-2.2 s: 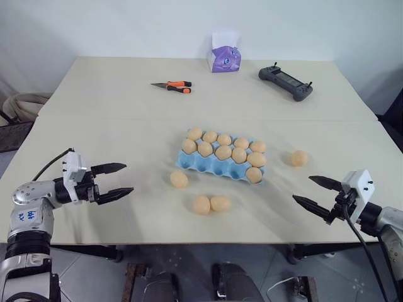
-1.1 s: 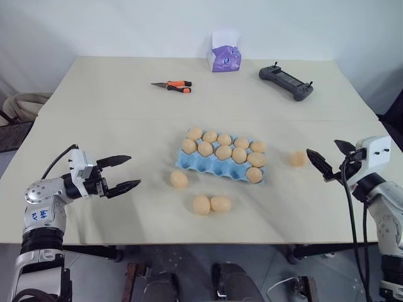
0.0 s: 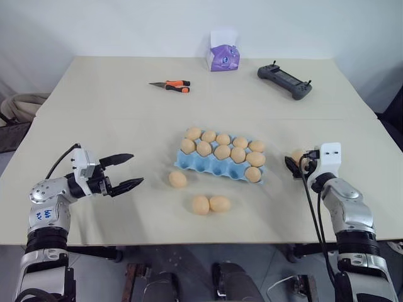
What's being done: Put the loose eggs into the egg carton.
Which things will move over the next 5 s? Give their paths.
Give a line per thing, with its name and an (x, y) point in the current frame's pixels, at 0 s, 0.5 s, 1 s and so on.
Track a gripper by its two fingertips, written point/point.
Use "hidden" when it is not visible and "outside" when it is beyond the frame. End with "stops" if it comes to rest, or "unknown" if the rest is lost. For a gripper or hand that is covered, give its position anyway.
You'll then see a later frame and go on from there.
brown egg: (298, 159) (289, 152) (254, 153) (230, 167) (234, 168) (238, 168) (239, 169) (239, 169) (241, 169) stops
left gripper: (134, 155)/(144, 179) (134, 154)/(144, 177) (134, 153)/(144, 175) (134, 154)/(145, 177) (133, 154)/(144, 177) (133, 155)/(144, 177) (139, 160)/(151, 184) (153, 173)/(167, 200) (190, 181)/(204, 209) (201, 183)/(212, 211) (205, 188)/(214, 211)
right gripper: (309, 152)/(285, 157) (296, 145)/(275, 151) (258, 147)/(239, 157) (235, 159)/(219, 173) (243, 157)/(229, 175) (252, 155)/(239, 176) (269, 161)/(257, 185) (290, 182)/(279, 205) (293, 183)/(283, 205) (294, 181)/(282, 203) (294, 180)/(281, 202)

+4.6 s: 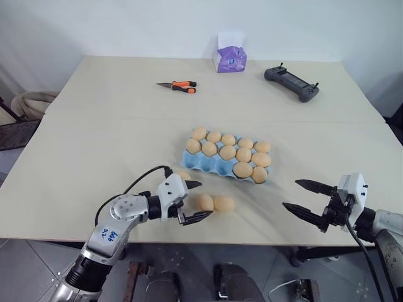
brown egg: (205, 203) (205, 203) (206, 203) (204, 193) (213, 173) (225, 162) (225, 165) stops
left gripper: (203, 184)/(213, 211) (205, 189)/(214, 211) (207, 192)/(214, 211) (204, 183)/(212, 201) (212, 163)/(221, 180) (222, 153)/(233, 169) (222, 149)/(235, 170) (191, 159)/(200, 187) (184, 180)/(189, 216) (198, 192)/(202, 231) (226, 187)/(231, 219)

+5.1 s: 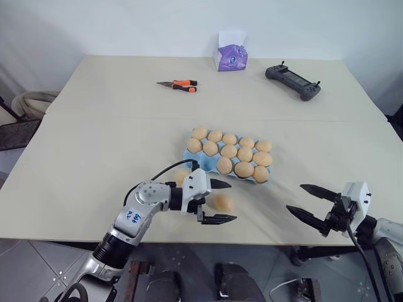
brown egg: (224, 203) (225, 205) (226, 209) (227, 209) (228, 208) (230, 207) (232, 208) (237, 206) (237, 204) (217, 168) (208, 159)
left gripper: (232, 186)/(237, 217) (231, 195)/(235, 213) (225, 165)/(232, 181) (226, 182)/(231, 199) (226, 195)/(230, 212) (229, 197)/(233, 214) (232, 199)/(236, 216) (238, 197)/(242, 215) (237, 196)/(242, 208) (213, 162)/(221, 171) (204, 150)/(216, 163)
right gripper: (300, 185)/(286, 206) (298, 186)/(283, 206) (291, 185)/(278, 209) (291, 185)/(276, 208) (292, 186)/(277, 208) (294, 190)/(279, 212) (297, 195)/(283, 216) (299, 198)/(285, 218) stops

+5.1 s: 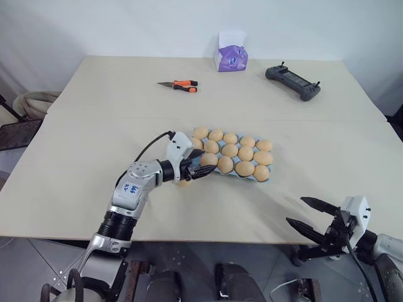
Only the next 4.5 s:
brown egg: (184, 179) (184, 179) (184, 179) (184, 179) (184, 179) (185, 178) (180, 154) (186, 149) (189, 155) (193, 158)
left gripper: (205, 151)/(217, 165) (182, 148)/(195, 172) (135, 174)/(149, 198) (160, 160)/(178, 180) (177, 166)/(194, 183) (183, 168)/(197, 181) (181, 145)/(194, 157) (186, 141)/(199, 152) (173, 148)/(185, 166) (149, 158)/(159, 181)
right gripper: (300, 198)/(286, 218) (298, 193)/(283, 213) (295, 189)/(283, 210) (296, 190)/(283, 211) (297, 194)/(284, 214) (297, 193)/(283, 214) (296, 190)/(282, 210) (295, 191)/(280, 212) (296, 186)/(281, 206) (298, 178)/(284, 198)

